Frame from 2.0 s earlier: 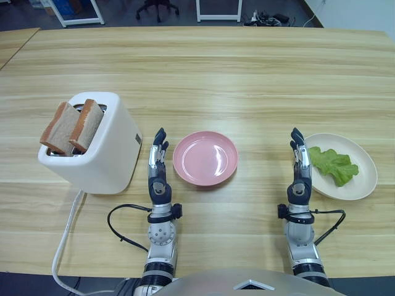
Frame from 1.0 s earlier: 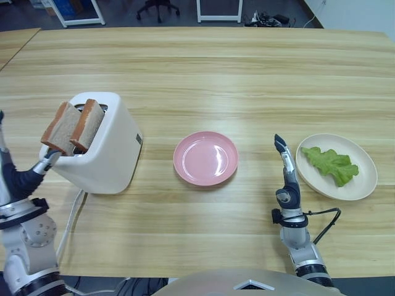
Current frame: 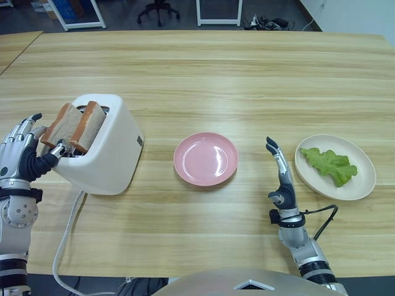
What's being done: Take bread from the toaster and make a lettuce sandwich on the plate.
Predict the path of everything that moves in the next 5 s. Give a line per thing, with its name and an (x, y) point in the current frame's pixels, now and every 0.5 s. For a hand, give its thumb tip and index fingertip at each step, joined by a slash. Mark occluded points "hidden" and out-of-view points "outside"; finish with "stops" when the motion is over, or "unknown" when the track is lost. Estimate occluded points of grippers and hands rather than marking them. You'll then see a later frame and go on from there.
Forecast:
slice of bread: (67, 131) (59, 118) (84, 79) (214, 155) (212, 186) (212, 194) stops
green lettuce leaf: (331, 164) (331, 164) (331, 164) (331, 164) (331, 164) (331, 164) (338, 160) (332, 149) (249, 166) (208, 188) (211, 197)
pink plate: (206, 158) (206, 158) (206, 158) (206, 164) (210, 189) (212, 195) stops
left robot hand: (64, 141)/(41, 115) (47, 123)/(30, 110) (58, 83)/(45, 63) (204, 144)/(204, 132) (201, 174)/(204, 163) (206, 184)/(205, 155) (195, 194)/(187, 139) (185, 194)/(172, 135) (176, 186)/(159, 128) (136, 169)/(105, 119) (91, 152)/(55, 119)
right robot hand: (269, 196)/(267, 138) (270, 196)/(268, 138) (274, 194)/(275, 136) (293, 191)/(300, 134) (330, 174)/(352, 136) (333, 172)/(354, 145) (342, 174)/(351, 146) (336, 162)/(341, 132) (260, 175)/(253, 145) (225, 204)/(210, 168) (232, 223)/(219, 178)

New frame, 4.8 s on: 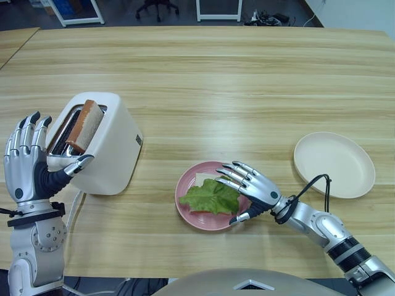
slice of bread: (212, 194) (212, 194) (212, 194) (212, 194) (211, 197) (208, 204) (204, 209) (197, 209) (193, 206) (192, 205) (196, 195)
slice of bread: (88, 129) (86, 128) (82, 125) (84, 102) (113, 98) (168, 151) (210, 194) (205, 199) (200, 195) (199, 194) (203, 184)
green lettuce leaf: (211, 197) (211, 196) (212, 196) (212, 196) (210, 199) (207, 206) (202, 213) (192, 214) (186, 211) (185, 210) (190, 199)
pink plate: (212, 195) (212, 195) (212, 195) (212, 195) (211, 198) (208, 204) (204, 209) (195, 207) (191, 204) (190, 203) (193, 193)
left robot hand: (93, 157)/(51, 117) (87, 146)/(62, 121) (78, 132)/(64, 117) (72, 109)/(56, 93) (96, 105)/(83, 89) (154, 147)/(148, 134) (202, 181)/(199, 166) (203, 179)/(198, 150) (178, 195)/(174, 138) (158, 230)/(158, 200) (157, 237)/(159, 232)
right robot hand: (230, 223)/(215, 179) (236, 222)/(224, 177) (239, 220)/(229, 174) (241, 217)/(233, 169) (242, 220)/(234, 172) (241, 237)/(225, 187) (240, 252)/(217, 203) (240, 263)/(213, 218) (231, 255)/(209, 210) (239, 251)/(229, 229) (243, 236)/(241, 232)

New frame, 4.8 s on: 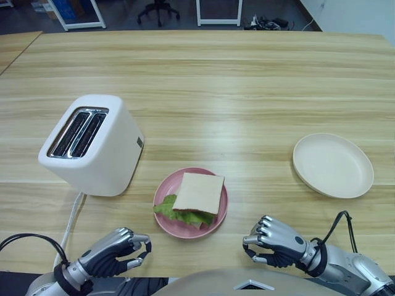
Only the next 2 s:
slice of bread: (193, 205) (200, 180) (208, 154) (210, 142) (210, 140)
slice of bread: (199, 194) (207, 168) (216, 143) (219, 131) (219, 129)
green lettuce leaf: (185, 210) (197, 183) (208, 156) (211, 144) (210, 142)
pink plate: (190, 203) (198, 177) (206, 151) (210, 140) (211, 137)
left robot hand: (147, 253)/(150, 248) (171, 214)/(173, 209) (195, 175)/(197, 171) (205, 172)/(207, 166) (215, 202)/(218, 197)
right robot hand: (246, 250)/(244, 245) (238, 216)/(236, 211) (229, 182)/(228, 176) (225, 184)/(221, 166) (230, 220)/(219, 170)

